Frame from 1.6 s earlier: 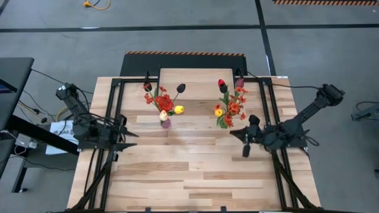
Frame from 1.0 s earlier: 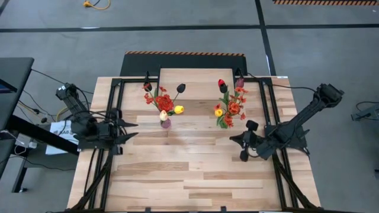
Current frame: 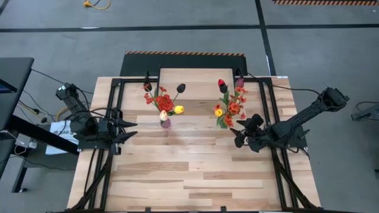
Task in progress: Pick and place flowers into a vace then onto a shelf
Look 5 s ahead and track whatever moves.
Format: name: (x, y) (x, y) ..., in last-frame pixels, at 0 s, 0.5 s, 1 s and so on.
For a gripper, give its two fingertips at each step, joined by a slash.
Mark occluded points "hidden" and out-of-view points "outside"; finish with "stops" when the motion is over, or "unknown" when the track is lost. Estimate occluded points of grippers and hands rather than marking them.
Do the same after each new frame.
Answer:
robot's right gripper: (231, 128)/(236, 121) (229, 126)/(235, 120) (228, 127)/(233, 119) (228, 124)/(233, 116) (226, 122)/(231, 114) (225, 119)/(230, 111) (222, 119)/(227, 112) (222, 117)/(227, 110) (223, 115)/(226, 112) (222, 117)/(225, 114) (218, 121)/(220, 117)

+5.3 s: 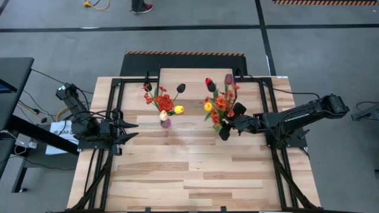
green vase with flowers: (220, 105) (222, 95) (230, 75) (228, 59) stops
robot's left gripper: (139, 127)/(139, 133) (139, 127)/(139, 133) (139, 127)/(139, 133) (139, 127)/(139, 133) (139, 127)/(139, 134) (139, 127)/(139, 134) (139, 127)/(139, 134) (139, 127)/(139, 134) (139, 127)/(139, 134) (142, 131)/(142, 137) (151, 127)/(153, 133)
robot's right gripper: (215, 120)/(218, 116) (215, 113)/(217, 109) (224, 91)/(226, 88) (221, 76)/(224, 74) (220, 75)/(223, 73) (219, 76)/(223, 73) (218, 79)/(224, 74) (219, 82)/(226, 75) (227, 87)/(233, 80) (238, 99)/(243, 91) (237, 107)/(242, 98)

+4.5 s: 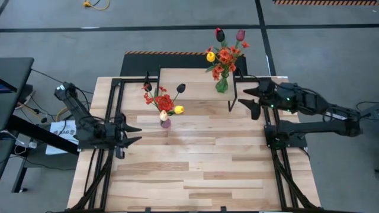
robot's left gripper: (142, 131)/(142, 137) (151, 127)/(153, 133) (155, 126)/(159, 131) (154, 125)/(160, 131) (156, 125)/(162, 131) (159, 126)/(164, 132) (159, 123)/(163, 130) (161, 118)/(164, 125) (162, 116)/(166, 123) (166, 115)/(169, 122) (166, 114)/(169, 121)
robot's right gripper: (238, 99)/(243, 91) (237, 107)/(242, 98) (237, 112)/(240, 102) (237, 113)/(240, 102) (236, 113)/(239, 103) stops

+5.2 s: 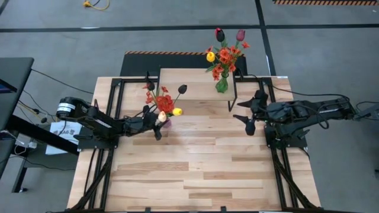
purple vase with flowers: (165, 105) (165, 104) (161, 103) (155, 96) (154, 83) (157, 67) (161, 57) (166, 55) stops
robot's left gripper: (166, 115)/(169, 120) (167, 116)/(169, 119) (173, 119)/(174, 123) (172, 110)/(173, 114) (166, 89)/(168, 93) (163, 79)/(165, 82) (164, 77)/(167, 80) (170, 74)/(173, 77) stops

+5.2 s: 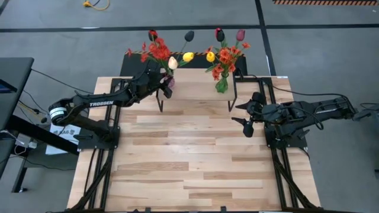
robot's left gripper: (169, 74)/(173, 77) (168, 74)/(173, 79) (165, 74)/(171, 80) (165, 77)/(170, 83) (158, 82)/(164, 88) (153, 108)/(156, 117) (152, 123)/(152, 132) (142, 120)/(142, 129) (143, 120)/(144, 129) (144, 120)/(144, 129) (145, 124)/(146, 133)
robot's right gripper: (232, 118)/(235, 107) (232, 118)/(235, 107) (232, 118)/(235, 107) (232, 118)/(235, 107) (232, 118)/(235, 107) (232, 120)/(234, 110) (243, 132)/(237, 119) (247, 126)/(243, 115) (241, 128)/(238, 117) stops

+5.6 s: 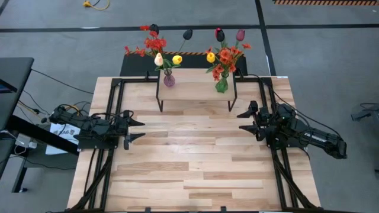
robot's left gripper: (145, 125)/(146, 134) (145, 128)/(145, 137) (146, 129)/(145, 138) (144, 130)/(141, 139) (146, 140)/(141, 148) stops

